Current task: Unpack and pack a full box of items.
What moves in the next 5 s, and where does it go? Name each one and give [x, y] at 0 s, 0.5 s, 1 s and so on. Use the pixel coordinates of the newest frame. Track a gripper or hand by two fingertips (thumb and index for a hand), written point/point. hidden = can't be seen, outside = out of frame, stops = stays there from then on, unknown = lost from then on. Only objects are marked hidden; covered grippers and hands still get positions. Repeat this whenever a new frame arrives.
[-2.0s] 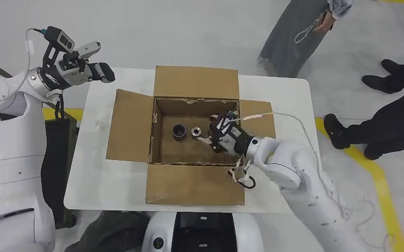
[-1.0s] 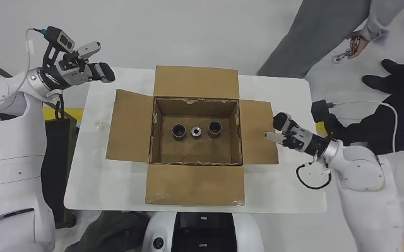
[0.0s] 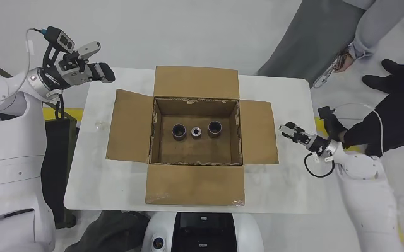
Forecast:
human hand: [336, 62]/[334, 71] [336, 62]/[336, 82] [330, 61]/[332, 73] [324, 60]/[328, 66] outside outside outside outside outside outside outside
robot's left gripper: [116, 70]/[96, 44] [116, 70]/[96, 44] [116, 70]/[96, 44] [116, 70]/[96, 44] [116, 70]/[96, 44] [116, 70]/[96, 44] [116, 70]/[96, 44] [116, 70]/[96, 44] [116, 70]/[96, 44] [116, 70]/[96, 44] [107, 76]/[87, 54]
robot's right gripper: [280, 127]/[284, 126] [266, 137]/[269, 131] [271, 140]/[272, 125] [258, 151]/[258, 122] [225, 165]/[231, 129] [200, 162]/[215, 129] [197, 165]/[213, 130] [240, 153]/[258, 123] [267, 147]/[286, 120] stops

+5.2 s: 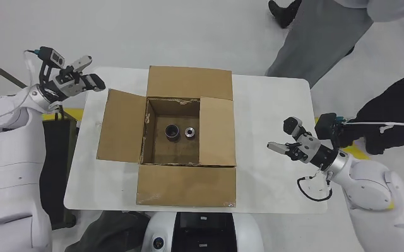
robot's left gripper: [106, 79]/[88, 57] [120, 93]/[108, 72] [135, 97]/[119, 74] [156, 102]/[149, 81] [168, 108]/[170, 91] [172, 112]/[180, 99] [156, 77]/[147, 55] [139, 54]/[130, 27] [130, 56]/[134, 35] [131, 58]/[138, 38] [140, 66]/[147, 45]

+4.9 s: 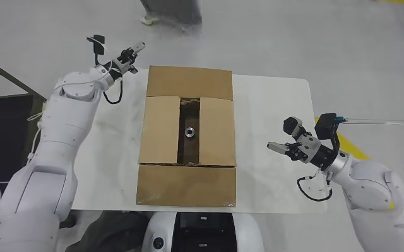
brown cardboard box: [187, 135] [187, 135] [187, 135] [188, 137] [189, 143] [191, 146] [191, 149] stops
robot's left gripper: [136, 64]/[143, 43] [151, 71]/[157, 50] [156, 76]/[153, 53] [156, 80]/[147, 57] [156, 92]/[151, 77] [154, 93]/[144, 78] [161, 104]/[153, 91] [157, 112]/[152, 99] stops
robot's right gripper: [267, 147]/[286, 120] [267, 147]/[286, 120] [267, 147]/[286, 120] [267, 147]/[286, 120] [267, 147]/[286, 120] [267, 147]/[286, 120] [267, 147]/[286, 120] [267, 147]/[286, 120] [267, 147]/[286, 120] [267, 147]/[286, 120] [271, 159]/[278, 139]

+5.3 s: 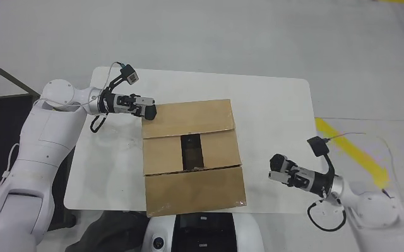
brown cardboard box: [191, 149] [191, 149] [191, 149] [191, 146] [191, 142] [190, 139] stops
robot's left gripper: [156, 113]/[152, 101] [156, 113]/[152, 101] [156, 113]/[152, 101] [156, 113]/[152, 101] [156, 113]/[152, 101] [156, 113]/[152, 101] [155, 107]/[149, 94] [146, 109]/[136, 98] [141, 117]/[130, 108] [133, 117]/[118, 110] [148, 142]/[134, 147]
robot's right gripper: [270, 176]/[271, 160] [260, 188]/[260, 177] [240, 198]/[239, 188] [251, 195]/[236, 183] [251, 185]/[232, 171] [243, 155]/[230, 147] [238, 136]/[228, 135] [239, 121]/[229, 126] [237, 119]/[230, 130] stops

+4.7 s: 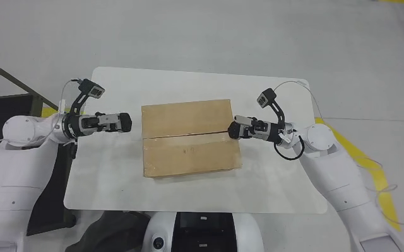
robot's left gripper: [134, 122]/[116, 118] [157, 156]/[147, 163] [167, 170]/[164, 180] [167, 170]/[165, 180] [171, 179]/[154, 190] [166, 205]/[158, 212] [167, 198]/[171, 200] [171, 179]/[175, 177] [174, 184]/[177, 185] [160, 168]/[138, 174] [133, 128]/[92, 132]

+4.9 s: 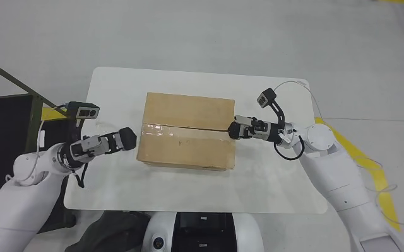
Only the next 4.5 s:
robot's left gripper: [138, 136]/[96, 141] [119, 106]/[86, 101] [118, 105]/[85, 100] [106, 120]/[78, 112] [126, 132]/[107, 122] [120, 135]/[98, 121] [115, 140]/[97, 124] [134, 146]/[123, 126] [136, 130]/[113, 112] [113, 120]/[84, 104]

